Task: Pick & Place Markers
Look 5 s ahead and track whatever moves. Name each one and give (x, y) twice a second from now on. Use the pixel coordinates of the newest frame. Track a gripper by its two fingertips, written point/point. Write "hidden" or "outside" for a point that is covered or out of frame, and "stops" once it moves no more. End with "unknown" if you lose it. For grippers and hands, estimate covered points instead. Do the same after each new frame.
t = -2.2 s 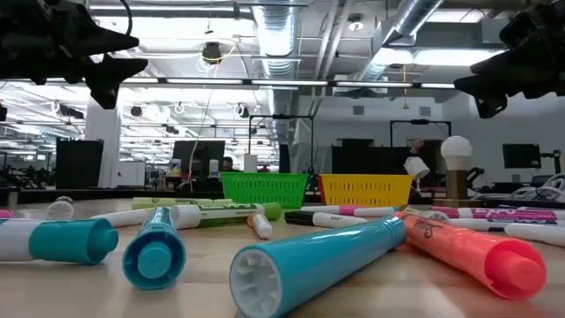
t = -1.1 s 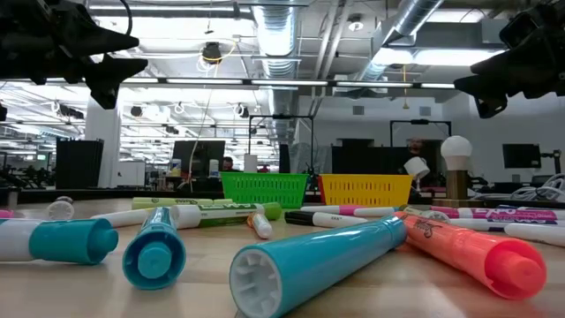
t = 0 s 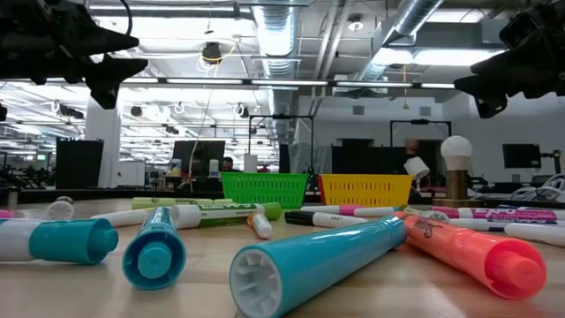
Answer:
robot's left gripper: (148, 63)/(138, 44) (148, 63)/(138, 44) (148, 62)/(138, 43) (148, 60)/(137, 41) (148, 61)/(138, 41) (148, 61)/(138, 41) (150, 68)/(140, 50) (152, 72)/(142, 54) stops
robot's right gripper: (470, 72)/(455, 85) (470, 72)/(455, 85) (469, 29)/(453, 48) (469, 0)/(454, 22) (467, 24)/(457, 45) (499, 20)/(489, 54) (521, 37)/(513, 71) (544, 51)/(530, 90) (472, 112)/(486, 129) (441, 140)/(458, 146) (447, 187)/(461, 189)

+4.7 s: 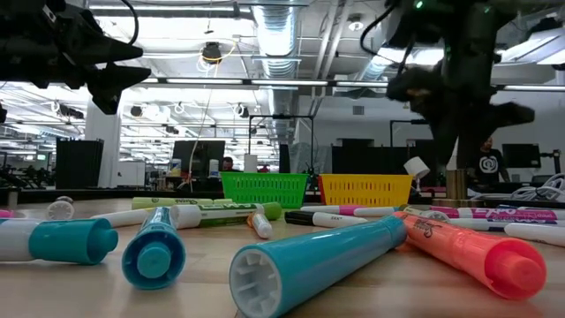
robot's right gripper: (442, 166)/(457, 170) (449, 187)/(464, 189) (450, 189)/(468, 191) (439, 192)/(474, 195) (441, 204)/(478, 207) (444, 224)/(482, 224) (446, 222)/(480, 221) (452, 220)/(469, 220) (442, 210)/(448, 210) (445, 209)/(446, 209) (439, 209)/(449, 209)

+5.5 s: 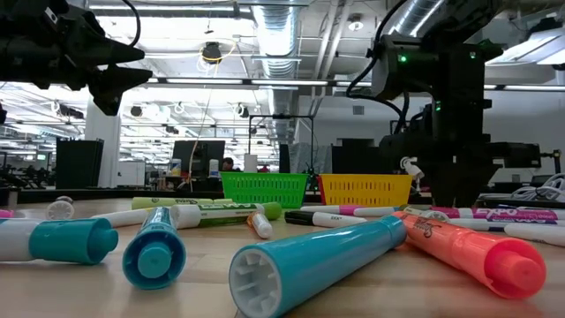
white marker with gray cap: hidden hidden (449, 195) (420, 122) (393, 102) (368, 122) (361, 157) hidden hidden hidden hidden
robot's left gripper: (153, 75)/(144, 57) (153, 74)/(144, 56) (153, 74)/(144, 56) (154, 77)/(144, 59) (154, 76)/(144, 58) (155, 71)/(145, 53) (155, 67)/(145, 48) (156, 62)/(145, 43) stops
robot's right gripper: (445, 218)/(458, 218) (449, 218)/(455, 217) (435, 201)/(441, 201) (406, 123)/(411, 126) (379, 103)/(383, 107) (365, 123)/(368, 125) (352, 155)/(355, 156) (352, 178)/(355, 179) (352, 178)/(356, 179) (337, 157)/(342, 160) (322, 104)/(324, 109)

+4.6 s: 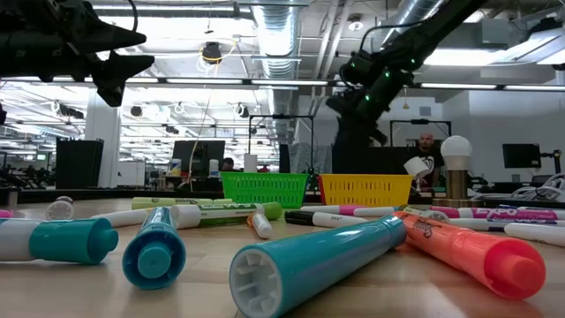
thin white marker with teal cap: (385, 211) (385, 211) (385, 211) (385, 211) (385, 211) (385, 211) (385, 211) (385, 211) (385, 211) (384, 211) (383, 171)
robot's right gripper: (332, 151)/(337, 154) (325, 100)/(327, 105) (366, 105)/(365, 111) (376, 99)/(374, 106) (379, 107)/(376, 116) (397, 175)/(391, 178) (393, 193)/(387, 193) (382, 205)/(377, 204) (389, 220)/(384, 218) (386, 220)/(384, 218) (395, 213)/(393, 213)

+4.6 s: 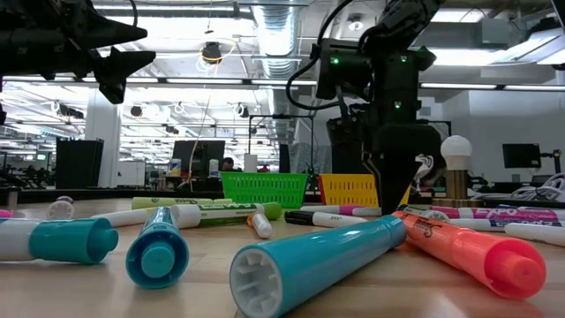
thin white marker with teal cap: (384, 211) (382, 160) (381, 110) (370, 88) (351, 115) (347, 162) hidden hidden hidden hidden hidden
robot's right gripper: (387, 220)/(385, 219) (393, 204)/(391, 204) (386, 120)/(385, 122) (356, 73)/(357, 75) (341, 117)/(343, 118) (345, 167)/(347, 166) (350, 185)/(351, 185) (351, 186)/(353, 185) (344, 174)/(348, 174) (336, 74)/(337, 78) (380, 26)/(378, 39)

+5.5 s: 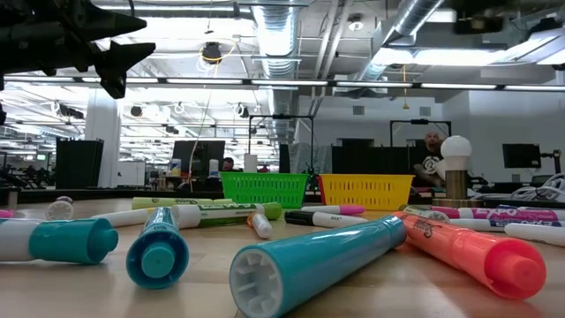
white marker with yellow cap: hidden hidden hidden hidden hidden hidden hidden hidden (448, 46) (381, 45) (375, 85)
robot's right gripper: outside/(468, 18) outside outside outside outside outside outside outside (437, 50)/(441, 57) (378, 47)/(380, 51) (373, 87)/(375, 89)

